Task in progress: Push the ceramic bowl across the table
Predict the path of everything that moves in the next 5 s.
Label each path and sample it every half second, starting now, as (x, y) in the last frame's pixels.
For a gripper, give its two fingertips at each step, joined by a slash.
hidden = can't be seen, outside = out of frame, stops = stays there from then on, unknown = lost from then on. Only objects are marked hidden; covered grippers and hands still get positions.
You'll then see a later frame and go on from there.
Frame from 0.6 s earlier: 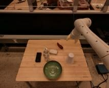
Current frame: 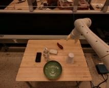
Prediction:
green ceramic bowl: (53, 70) (53, 70) (53, 70) (53, 70) (53, 70) (53, 70) (53, 70) (53, 70) (53, 70) (53, 70) (50, 71)
robot's right gripper: (74, 43)/(66, 40) (74, 43)/(66, 40) (74, 43)/(66, 40) (74, 43)/(66, 40) (75, 45)/(66, 44) (75, 57)/(65, 56) (75, 63)/(66, 61) (70, 63)/(69, 63) (70, 63)/(69, 63) (66, 68)/(65, 68) (61, 70)/(61, 70)

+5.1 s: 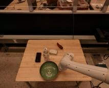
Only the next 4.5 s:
green ceramic bowl: (49, 71) (48, 71) (46, 71) (42, 71) (38, 71) (34, 72) (31, 73) (28, 73) (26, 74) (24, 74)
robot's right gripper: (61, 70)/(60, 70) (59, 70)/(58, 70) (57, 68)/(57, 68) (54, 70)/(53, 70) (50, 70)/(50, 70) (46, 71)/(46, 71) (43, 72)/(42, 72) (40, 72)/(39, 72) (37, 72)/(36, 72) (38, 71)/(37, 71)

